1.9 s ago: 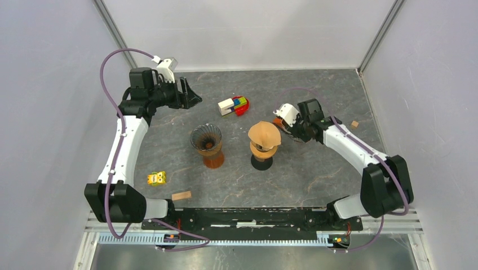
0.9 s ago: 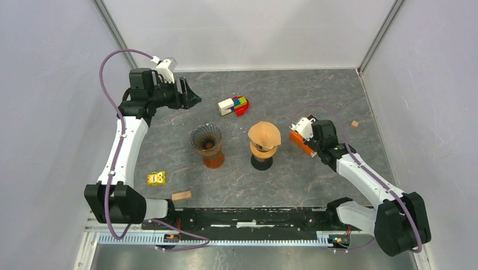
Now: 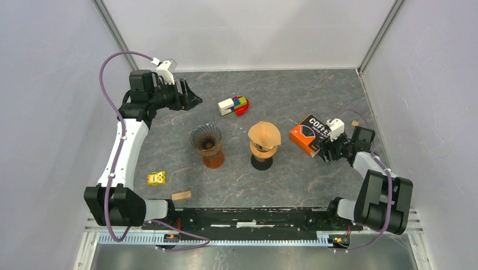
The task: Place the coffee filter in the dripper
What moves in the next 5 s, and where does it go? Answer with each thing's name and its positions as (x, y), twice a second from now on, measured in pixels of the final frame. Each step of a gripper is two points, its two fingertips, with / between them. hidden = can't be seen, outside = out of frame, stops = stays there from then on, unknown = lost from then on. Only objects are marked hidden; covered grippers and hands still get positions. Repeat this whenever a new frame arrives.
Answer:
orange and black coffee filter box: (310, 135) (308, 132) (306, 129) (304, 127) (304, 127) (302, 125) (299, 121) (298, 120) (297, 119) (291, 114) (285, 109)
robot's right gripper: (318, 152)/(330, 145) (316, 146)/(327, 138) (318, 135)/(320, 134) (318, 134)/(318, 134) (318, 144)/(321, 138) (312, 139)/(317, 131) (308, 130)/(314, 120) (306, 131)/(313, 116) (308, 135)/(311, 119) (302, 132)/(303, 120) (299, 114)/(299, 114)

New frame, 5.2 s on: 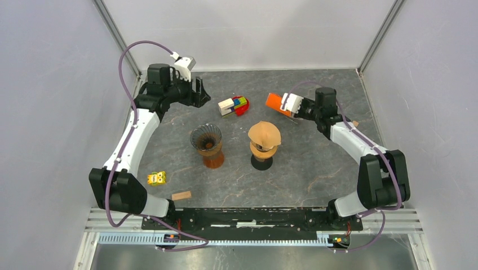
orange and black coffee filter box: (283, 107) (282, 105) (277, 91) (271, 85) (270, 89) (271, 90) (270, 90) (266, 90) stops
robot's left gripper: (196, 93)/(210, 97) (211, 81)/(224, 88) (238, 67)/(245, 86) (255, 66)/(256, 89) (267, 72)/(264, 96) (270, 72)/(266, 91) (268, 79)/(265, 93) (261, 77)/(259, 90) stops
robot's right gripper: (297, 105)/(297, 105) (298, 103)/(298, 103) (294, 85)/(294, 85) (289, 78)/(289, 78) (287, 84)/(287, 84) (288, 82)/(288, 82) (287, 84)/(288, 82) (287, 91)/(292, 81) (286, 100)/(289, 92) (282, 100)/(285, 94) (282, 97)/(282, 97)

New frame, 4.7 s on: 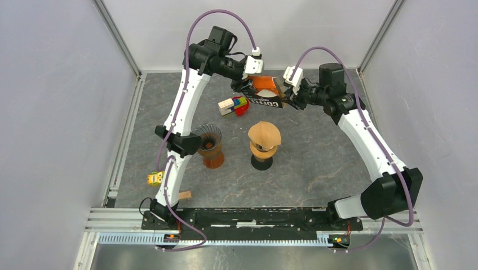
orange and black coffee filter box: (264, 91) (264, 91) (262, 90) (262, 90) (263, 85) (262, 91) (260, 97) (256, 103) (244, 114) (248, 111) (256, 103)
brown paper coffee filter: (273, 91) (275, 91) (283, 92) (284, 92) (298, 86) (309, 88) (310, 91) (309, 93) (309, 94) (306, 97) (283, 96)
robot's left gripper: (261, 80)/(259, 92) (261, 80)/(259, 91) (259, 79)/(257, 90) (259, 79)/(257, 90) (257, 75)/(257, 85) (258, 84)/(259, 92) (258, 89)/(260, 97) (256, 91)/(259, 102) (253, 91)/(257, 105) (251, 78)/(258, 95) (253, 70)/(259, 90)
robot's right gripper: (281, 99)/(284, 94) (285, 96)/(285, 96) (295, 99)/(295, 99) (294, 98)/(294, 98) (310, 92)/(310, 92) (324, 95)/(324, 95) (323, 99)/(323, 99) (323, 100)/(323, 100) (323, 101)/(323, 101) (317, 103)/(317, 103) (295, 99)/(295, 99)

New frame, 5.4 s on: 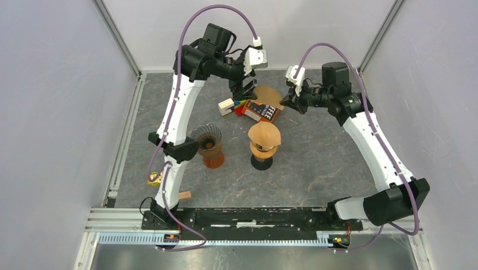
brown paper coffee filter: (268, 96) (262, 97) (258, 94) (255, 98) (251, 121) (236, 132) (237, 144) (239, 147) stops
robot's left gripper: (256, 77)/(258, 97) (260, 90)/(260, 91) (255, 90)/(255, 90) (254, 92)/(254, 92) (253, 113)/(253, 113) (236, 129)/(236, 129) (232, 140)/(232, 140) (235, 144)/(235, 144) stops
robot's right gripper: (280, 102)/(280, 102) (274, 103)/(274, 103) (281, 116)/(283, 105) (282, 113)/(284, 102) (280, 115)/(282, 106) (274, 119)/(274, 110) (257, 143)/(255, 134) (255, 146)/(253, 140) (259, 150)/(258, 145) stops

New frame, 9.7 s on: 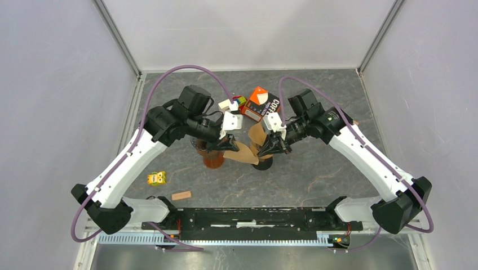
robot's right gripper: (257, 155)/(257, 155) (255, 155)/(255, 155) (257, 155)/(257, 155) (265, 161)/(262, 151) (261, 159)/(259, 152) (260, 159)/(259, 154) stops

